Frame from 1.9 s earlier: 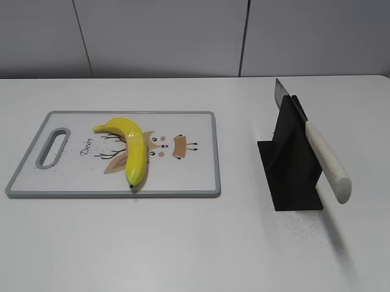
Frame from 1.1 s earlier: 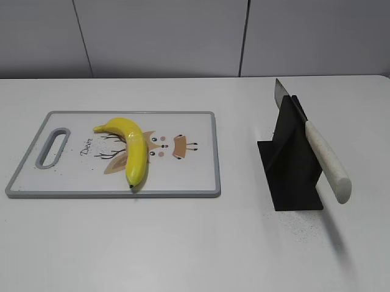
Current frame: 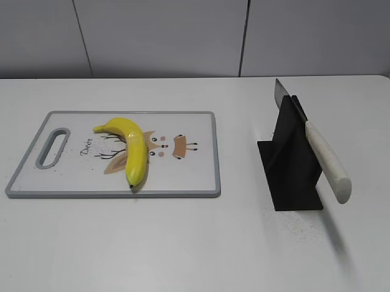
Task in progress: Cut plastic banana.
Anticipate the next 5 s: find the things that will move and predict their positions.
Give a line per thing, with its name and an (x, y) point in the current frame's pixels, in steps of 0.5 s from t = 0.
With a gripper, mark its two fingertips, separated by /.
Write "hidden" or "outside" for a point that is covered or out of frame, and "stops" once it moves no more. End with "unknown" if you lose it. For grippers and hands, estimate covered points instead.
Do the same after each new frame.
white-handled knife: (311, 138) (311, 138) (311, 138) (311, 138) (311, 138) (311, 138) (311, 138) (316, 129) (322, 110) (314, 56) (288, 29)
robot's right gripper: outside outside outside (354, 168)/outside (309, 190)/(350, 187) (308, 197)/(341, 196) (318, 199)/(331, 199) (323, 186)/(336, 186) (330, 162)/(344, 163) (324, 89)/(336, 89) (320, 62)/(329, 57)

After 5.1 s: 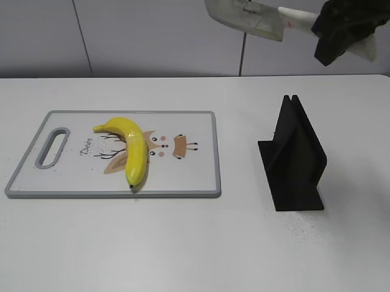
white-handled knife: (283, 26) (233, 40) (183, 54) (158, 69) (141, 85) (143, 88) (150, 111) (155, 125) (156, 121) (158, 112) (159, 92)
robot's left gripper: outside outside outside/(0, 45) (65, 37)/(61, 68) (99, 85)/(96, 105) (100, 96)/(100, 97) (107, 120)/(107, 120) (120, 142)/(120, 142) (120, 142)/(120, 142) (116, 117)/(116, 117) (123, 86)/(125, 115)
robot's right gripper: (314, 61)/(322, 55) (274, 64)/(278, 57) (242, 73)/(242, 66) (212, 84)/(211, 77) (202, 98)/(201, 92) (201, 98)/(200, 91) (200, 126)/(199, 120) (207, 147)/(207, 142) (207, 145)/(206, 140) (208, 115)/(207, 109) (207, 106)/(207, 100)

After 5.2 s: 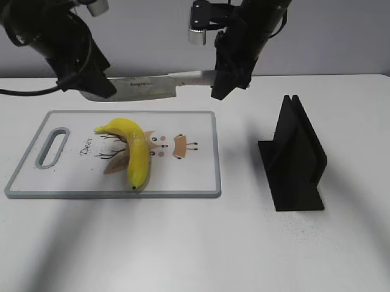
white-handled knife: (160, 85) (168, 66) (213, 20) (259, 13) (295, 53) (318, 90) (337, 95) (342, 101) (332, 115) (326, 116) (320, 124)
robot's left gripper: (118, 61)/(122, 93) (35, 7)/(68, 16) outside outside outside stops
robot's right gripper: (207, 98)/(207, 92) (217, 82)/(218, 76) (237, 43)/(245, 40) (274, 33)/(285, 33) (316, 100)/(328, 100) (339, 146)/(351, 146) (363, 148)/(377, 149) (360, 146)/(373, 148) (338, 160)/(351, 161) (332, 162)/(345, 162) (328, 167)/(341, 168)

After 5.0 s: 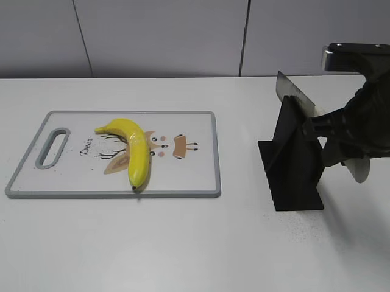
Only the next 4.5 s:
white-handled knife: (321, 123) (316, 131) stops
robot's right gripper: (329, 167)/(341, 167) (324, 176)/(336, 176) (302, 178)/(351, 179) (314, 119)/(366, 121) outside outside outside stops

